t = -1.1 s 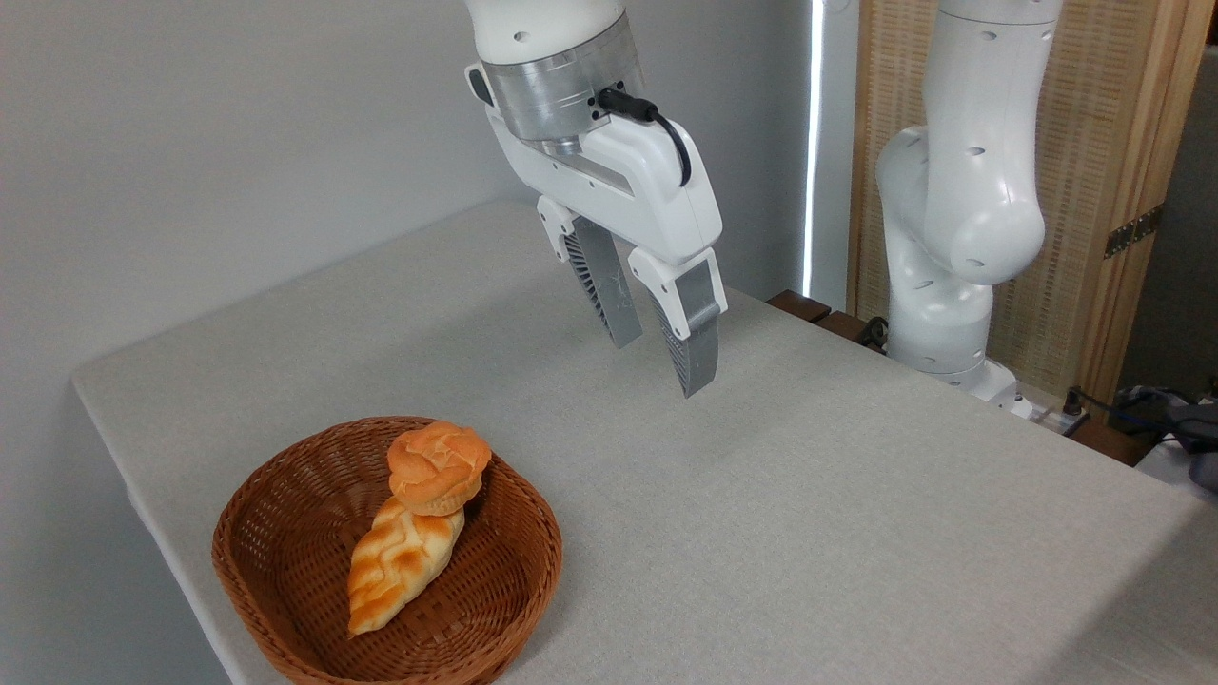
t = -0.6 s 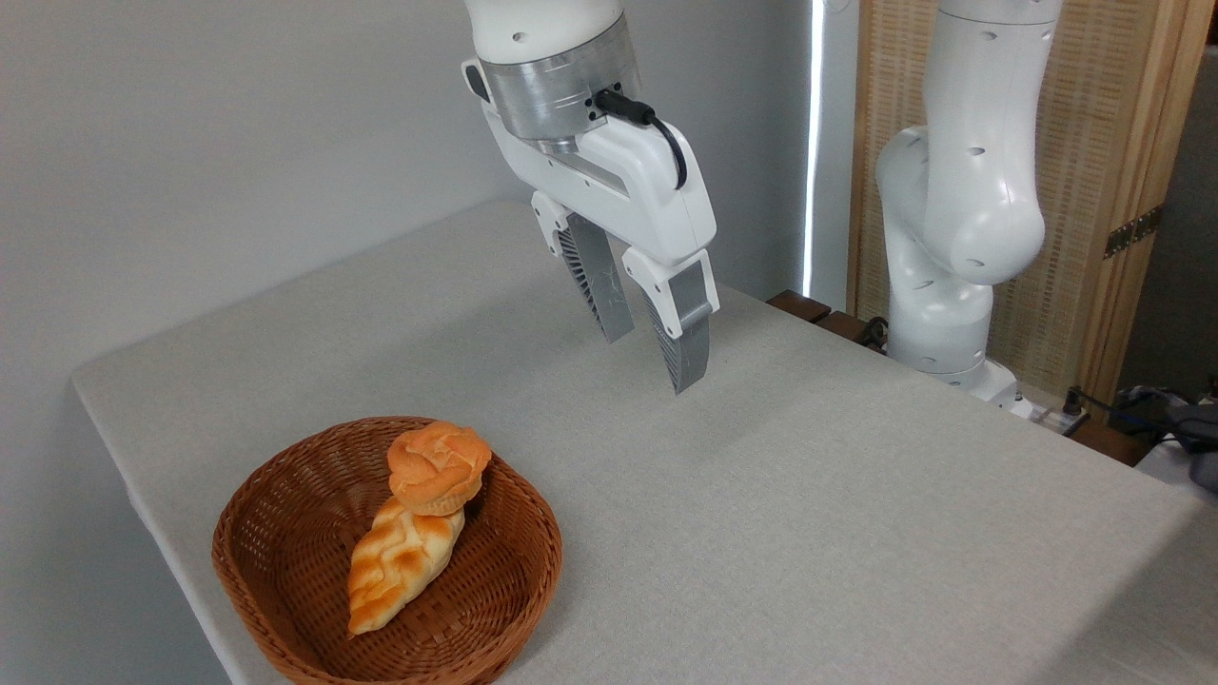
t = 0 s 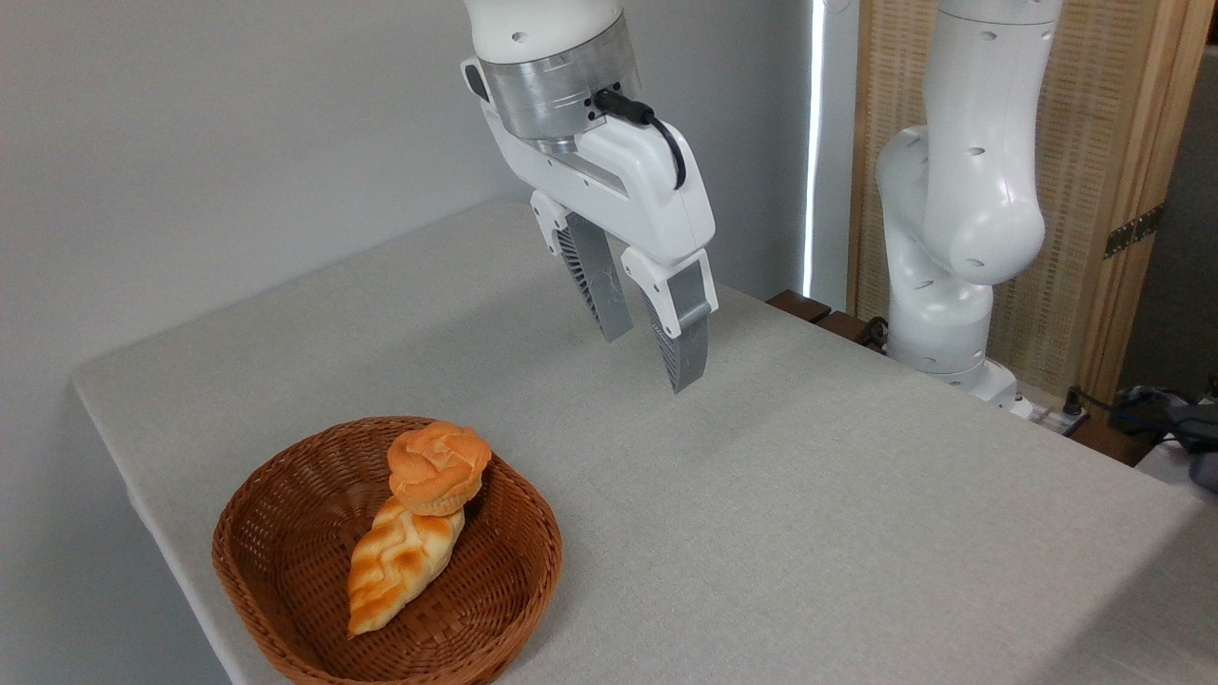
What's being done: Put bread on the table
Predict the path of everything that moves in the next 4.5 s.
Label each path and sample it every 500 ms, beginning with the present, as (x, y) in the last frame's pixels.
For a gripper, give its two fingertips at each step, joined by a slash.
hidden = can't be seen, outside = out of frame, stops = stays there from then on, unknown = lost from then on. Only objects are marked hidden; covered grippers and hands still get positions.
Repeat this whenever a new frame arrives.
round orange bread roll: (438, 468) (438, 468) (434, 469) (431, 469) (429, 471) (434, 474) (443, 457) (498, 394) (552, 413) (605, 432)
robot gripper: (617, 335)/(687, 386) (571, 344)/(636, 398) (511, 387)/(566, 438) (451, 429)/(497, 479) (406, 465)/(441, 511) (414, 475)/(436, 504) (420, 454)/(440, 479) (471, 391)/(495, 411) (516, 404)/(544, 429) (561, 417)/(594, 447)

